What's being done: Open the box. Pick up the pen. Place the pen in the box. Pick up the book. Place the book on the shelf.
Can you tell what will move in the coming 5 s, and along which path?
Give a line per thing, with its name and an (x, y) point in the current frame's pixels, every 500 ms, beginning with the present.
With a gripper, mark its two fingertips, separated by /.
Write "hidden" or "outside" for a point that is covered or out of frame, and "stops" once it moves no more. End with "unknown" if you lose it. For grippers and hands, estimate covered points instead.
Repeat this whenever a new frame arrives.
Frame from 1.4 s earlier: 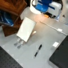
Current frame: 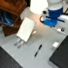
black box lid with white tab: (62, 54) (62, 54) (62, 54) (62, 54) (62, 54) (62, 54) (62, 54) (62, 54) (62, 54) (62, 54) (63, 53)
gripper: (52, 27)/(62, 30) (52, 35)/(61, 37) (52, 40)/(60, 42) (52, 43)/(60, 44) (52, 45)/(60, 45) (53, 45)/(59, 45) (54, 45)/(56, 45) (55, 45)/(56, 45) (57, 44)/(57, 44) (58, 43)/(59, 43) (61, 42)/(62, 42)

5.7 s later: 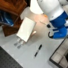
gripper: outside outside outside outside outside outside outside outside (52, 33)/(66, 37) (42, 32)/(53, 36) (37, 34)/(47, 38)

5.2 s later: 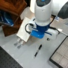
gripper: (38, 36)/(47, 39) (37, 42)/(47, 44) (36, 45)/(46, 44) (35, 50)/(45, 47) (33, 52)/(42, 50) (32, 53)/(41, 50) (33, 53)/(42, 50) (33, 53)/(42, 50) (33, 53)/(42, 51) (35, 53)/(41, 51) (38, 52)/(38, 52)

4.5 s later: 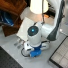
gripper: (35, 53)/(41, 51) (38, 52)/(38, 52) (38, 52)/(38, 52) (39, 51)/(39, 51) (40, 49)/(40, 49) (38, 49)/(43, 48) (35, 49)/(45, 47) (36, 50)/(45, 47) (35, 50)/(43, 48) (34, 51)/(43, 49) (34, 52)/(43, 49)

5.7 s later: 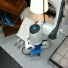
black and silver pen: (38, 50) (38, 50) (39, 48) (42, 43) (48, 39) (57, 40) (66, 44) (67, 49) (67, 55) (67, 57) (67, 57)
gripper: (37, 51)/(39, 51) (38, 51)/(39, 51) (39, 48)/(41, 48) (41, 43)/(43, 43) (47, 39)/(49, 40) (56, 40)/(58, 40) (66, 43)/(67, 44) outside outside outside outside

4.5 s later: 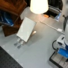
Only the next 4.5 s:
black and silver pen: (67, 57) (67, 57) (67, 55) (67, 55) stops
gripper: outside outside outside (65, 51)/outside (63, 49)/outside (57, 42)/outside (49, 35)/(60, 39) (45, 29)/(56, 34) (40, 27)/(50, 32) (36, 27)/(44, 32)

